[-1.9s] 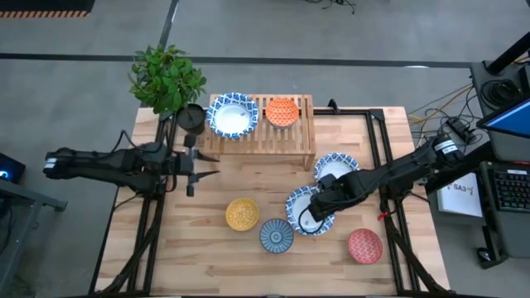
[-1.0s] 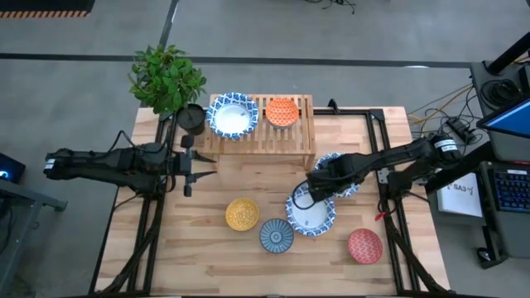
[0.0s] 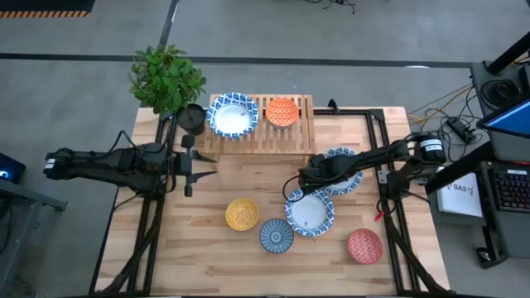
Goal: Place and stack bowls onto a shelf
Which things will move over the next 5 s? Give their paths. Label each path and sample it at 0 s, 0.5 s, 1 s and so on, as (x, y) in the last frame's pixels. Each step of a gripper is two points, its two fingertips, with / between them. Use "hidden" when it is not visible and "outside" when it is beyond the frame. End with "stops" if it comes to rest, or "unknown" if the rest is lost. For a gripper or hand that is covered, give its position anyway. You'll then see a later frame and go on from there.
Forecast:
white bowl with blue patterned rim: (340, 171) (346, 171) (346, 171) (345, 171) (344, 165) (339, 135) (314, 100) (266, 90) (239, 102) (234, 106) (233, 109)
robot's left gripper: (218, 163)/(218, 170) (218, 162)/(218, 170) (223, 164)/(223, 171) (224, 163)/(223, 171) (222, 162)/(221, 170) (220, 161)/(220, 169) (216, 158)/(217, 166) (201, 152)/(202, 161) (194, 153)/(194, 161) stops
robot's right gripper: (315, 180)/(320, 178) (322, 183)/(326, 179) (329, 189)/(333, 184) (331, 191)/(334, 187) (331, 187)/(331, 187) (332, 150)/(333, 150) (314, 119)/(315, 119) (272, 113)/(272, 112) (249, 118)/(249, 118) (247, 121)/(247, 121) (247, 122)/(246, 118)

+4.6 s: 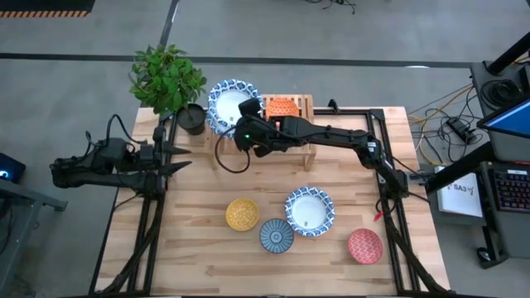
robot's left gripper: (192, 153)/(192, 161) (192, 153)/(192, 161) (192, 153)/(192, 161) (193, 154)/(193, 162) (198, 155)/(198, 163) (210, 170)/(209, 177) (224, 190)/(223, 195) (231, 206)/(231, 212) (237, 202)/(238, 208) (236, 197)/(237, 204) (237, 207)/(238, 210)
robot's right gripper: (247, 121)/(247, 121) (247, 122)/(246, 118) (240, 130)/(241, 122) (237, 148)/(238, 141) (249, 170)/(248, 167) (268, 168)/(268, 165) (296, 164)/(296, 161) (309, 164)/(309, 161) (317, 162)/(318, 159) stops

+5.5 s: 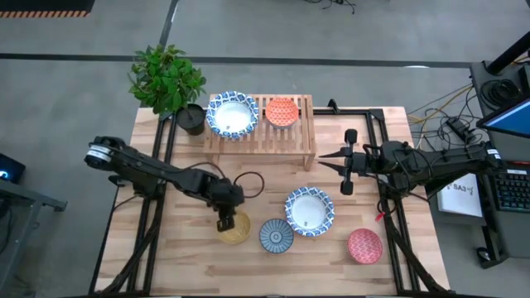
yellow patterned bowl: (234, 227) (259, 163) (267, 125) (272, 111) (273, 103) (277, 101) (278, 104) (279, 106) stops
robot's left gripper: (236, 213)/(236, 213) (254, 147)/(254, 147) (259, 112)/(259, 112) (264, 99)/(264, 100) (267, 90)/(267, 90) (272, 91)/(272, 91) (272, 93)/(272, 94) (270, 93)/(273, 96) (267, 89)/(270, 94) (293, 111)/(295, 117) (294, 112)/(296, 118)

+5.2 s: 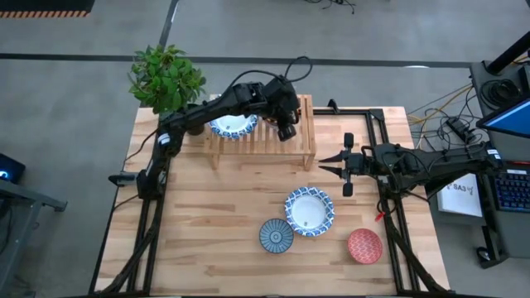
robot's left gripper: (292, 114)/(294, 120) (289, 110)/(292, 117) (292, 103)/(295, 109) (288, 110)/(290, 116) (284, 143)/(284, 149) (267, 136)/(268, 141) (241, 140)/(242, 144) (210, 133)/(211, 138) (198, 135)/(199, 140) stops
robot's right gripper: (318, 166)/(318, 163) (318, 166)/(318, 163) (318, 166)/(318, 163) (318, 166)/(318, 163) (318, 163)/(319, 160) (318, 162)/(318, 159) (306, 169)/(307, 167) (287, 180)/(288, 178) (301, 196)/(303, 194) (306, 224)/(308, 216) (307, 238)/(308, 229)

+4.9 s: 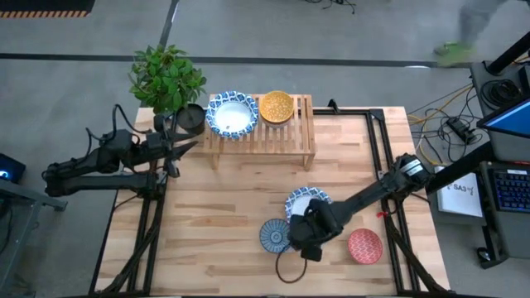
white bowl with blue patterned rim: (310, 211) (310, 210) (309, 213) (291, 193) (243, 153) (233, 129) (227, 109) (229, 111) stops
robot's right gripper: (308, 239)/(309, 229) (307, 238)/(308, 229) (309, 234)/(309, 233) (292, 213)/(292, 212) (252, 173)/(252, 173) (241, 127)/(241, 126) (241, 123)/(241, 123) (243, 121)/(242, 114) (248, 136)/(248, 128) (250, 179)/(250, 171) (268, 206)/(269, 198)

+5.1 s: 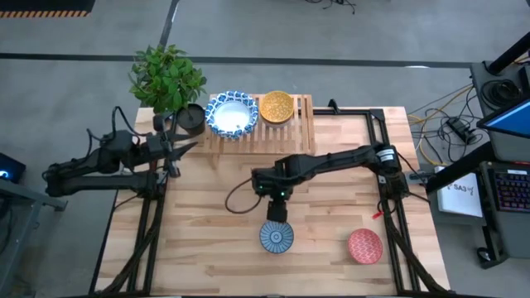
blue-grey striped bowl: (277, 236) (277, 236) (277, 236) (272, 235) (253, 212) (256, 144) (281, 96) (280, 102) stops
robot's right gripper: (272, 210)/(273, 202) (278, 223)/(280, 215) (278, 226)/(279, 220) (276, 224)/(276, 224) (252, 202)/(252, 202) (258, 122)/(258, 122) (294, 92)/(294, 92) (291, 94)/(294, 93) (289, 95)/(295, 93) (285, 101)/(291, 98) (283, 145)/(287, 141)

